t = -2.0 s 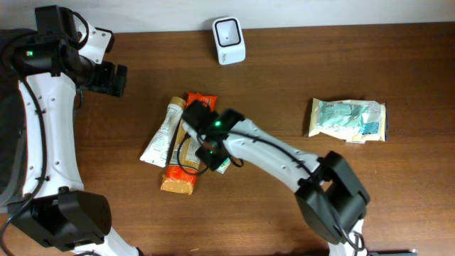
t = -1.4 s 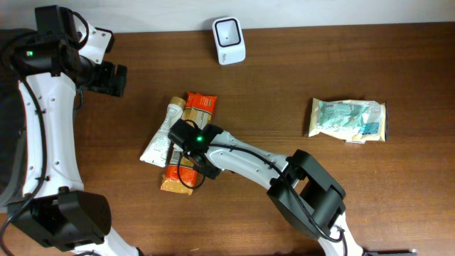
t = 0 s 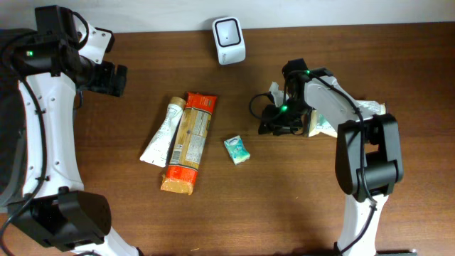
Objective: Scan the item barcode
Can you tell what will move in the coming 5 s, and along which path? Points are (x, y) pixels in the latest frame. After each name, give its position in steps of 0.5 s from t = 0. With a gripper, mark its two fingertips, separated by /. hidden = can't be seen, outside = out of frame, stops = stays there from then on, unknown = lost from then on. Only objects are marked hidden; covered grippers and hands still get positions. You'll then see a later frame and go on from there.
small teal tissue pack: (237, 150) (237, 150) (228, 143) (242, 90) (228, 52) hidden hidden (257, 63) (292, 115) (317, 147) (320, 151)
robot's right gripper: (260, 132)/(272, 133) (239, 157)/(251, 156) (237, 150)/(238, 150) (246, 100)/(246, 100) (241, 64)/(241, 64) (242, 32)/(242, 32) (239, 33)/(240, 32) (239, 46)/(239, 46) (305, 124)/(305, 124) (320, 147)/(335, 148) (236, 112)/(264, 115)

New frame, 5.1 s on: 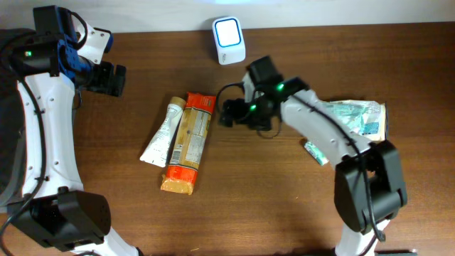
orange spaghetti packet: (189, 143) (189, 143) (187, 142) (201, 153) (212, 159) (220, 164) (221, 161) (224, 158) (224, 158) (224, 158) (219, 160)
robot's right gripper: (220, 122)/(246, 125) (192, 137)/(210, 141) (186, 135)/(201, 138) (197, 141)/(199, 141) (231, 164)/(249, 163) (200, 139)/(215, 132) (208, 136)/(225, 132) (242, 109)/(265, 106) (259, 130)/(282, 124) (253, 137)/(273, 132) (246, 149)/(259, 145)

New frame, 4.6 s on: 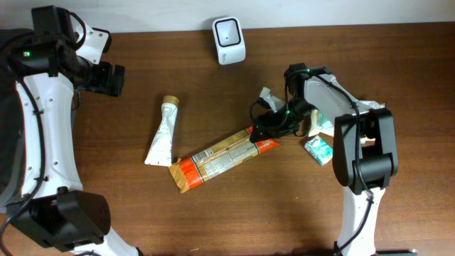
orange spaghetti packet: (224, 158) (218, 161) (211, 164) (213, 164) (216, 163) (217, 162) (215, 164) (215, 162) (216, 160) (223, 164) (235, 173)
robot's right gripper: (251, 141)/(270, 137) (246, 149)/(259, 144) (243, 145)/(255, 141) (252, 144)/(252, 144) (266, 129)/(267, 129) (246, 132)/(272, 124) (246, 144)/(256, 141) (250, 130)/(259, 127) (180, 140)/(195, 139) (209, 157)/(226, 155) (267, 153)/(286, 153)

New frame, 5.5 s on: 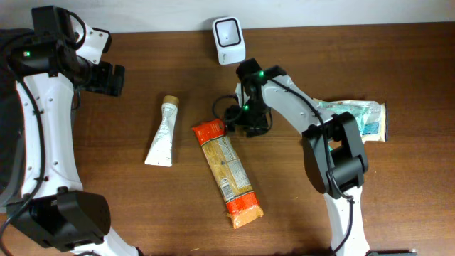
orange spaghetti packet: (228, 174) (228, 174) (228, 174) (228, 174) (224, 176) (237, 117) (256, 25) (230, 21) (217, 23) (238, 37) (348, 107)
robot's right gripper: (226, 135)/(247, 136) (225, 161)/(249, 156) (222, 163)/(244, 159) (221, 167)/(239, 165) (228, 169)/(229, 169) (243, 114)/(243, 114) (258, 19)/(258, 19) (226, 28)/(226, 27) (223, 27)/(223, 27) (222, 20)/(222, 19) (351, 109)/(352, 109)

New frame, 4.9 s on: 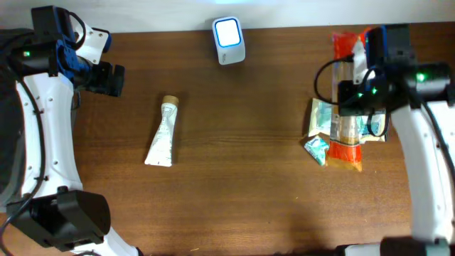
orange spaghetti packet: (346, 102) (354, 127) (360, 147) stops
white tube with gold cap: (164, 132) (164, 132) (164, 132) (164, 132) (173, 139) (198, 155) (201, 155) (200, 153) (222, 116) (246, 87) hidden
robot's right gripper: (346, 101)/(347, 101) (353, 125)/(373, 130) (214, 108)/(235, 107) (158, 137)/(178, 136) (164, 141)/(167, 141) (199, 159)/(199, 159) (197, 161)/(209, 155) (199, 160)/(199, 160) (233, 99)/(233, 99) (245, 98)/(245, 98) (247, 19)/(247, 19)

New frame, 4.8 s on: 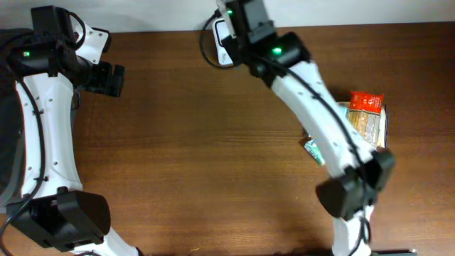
white tube with gold cap: hidden (240, 29) (241, 34) (278, 93) (302, 131) (304, 136) stops
robot's left gripper: (85, 75)/(123, 83) (85, 75)/(123, 83) (85, 75)/(123, 83) (85, 75)/(123, 83) (85, 75)/(123, 83) (85, 75)/(123, 83) (85, 75)/(123, 83) (85, 75)/(123, 83) (85, 75)/(123, 83) (85, 75)/(123, 83) (71, 59)/(120, 64)
robot's right gripper: (242, 32)/(242, 32) (246, 34)/(246, 34) (247, 40)/(247, 40) (288, 90)/(288, 90) (298, 140)/(310, 139) (318, 73)/(366, 62) (352, 81)/(411, 63) (323, 145)/(366, 134) (305, 162)/(341, 150) stops

